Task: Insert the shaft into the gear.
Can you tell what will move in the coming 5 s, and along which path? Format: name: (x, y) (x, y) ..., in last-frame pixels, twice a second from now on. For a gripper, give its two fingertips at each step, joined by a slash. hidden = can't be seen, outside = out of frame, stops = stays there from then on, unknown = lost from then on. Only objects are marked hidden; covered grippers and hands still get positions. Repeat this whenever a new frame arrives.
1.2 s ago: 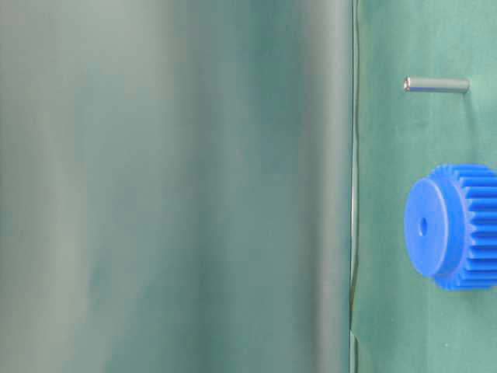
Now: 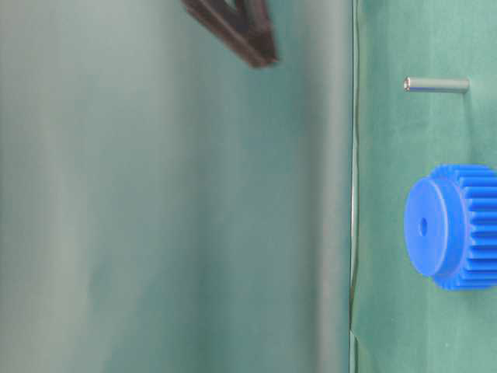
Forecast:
silver metal shaft: (436, 85) (436, 85) (436, 85) (436, 85) (403, 94) (348, 109) (335, 156) (354, 228) (393, 227) (440, 227) (442, 227)
black robot gripper: (273, 63)/(257, 65) (366, 78)/(344, 77) (410, 88)/(388, 86) (412, 91)/(398, 91) (378, 101)/(371, 99) (321, 115)/(316, 113) (307, 162)/(303, 160) (326, 235)/(323, 232) (370, 234)/(365, 231) (421, 232)/(415, 229) (419, 234)/(412, 229)

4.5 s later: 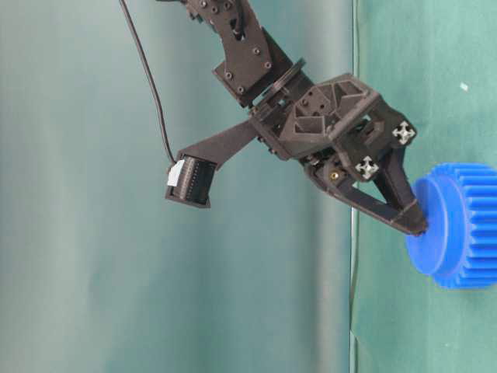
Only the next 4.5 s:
black robot gripper: (422, 232)/(417, 229) (419, 234)/(412, 229) (416, 236)/(406, 229) (412, 238)/(401, 228) (274, 221)/(266, 213) (246, 156)/(242, 149) (175, 48)/(179, 33) outside outside outside

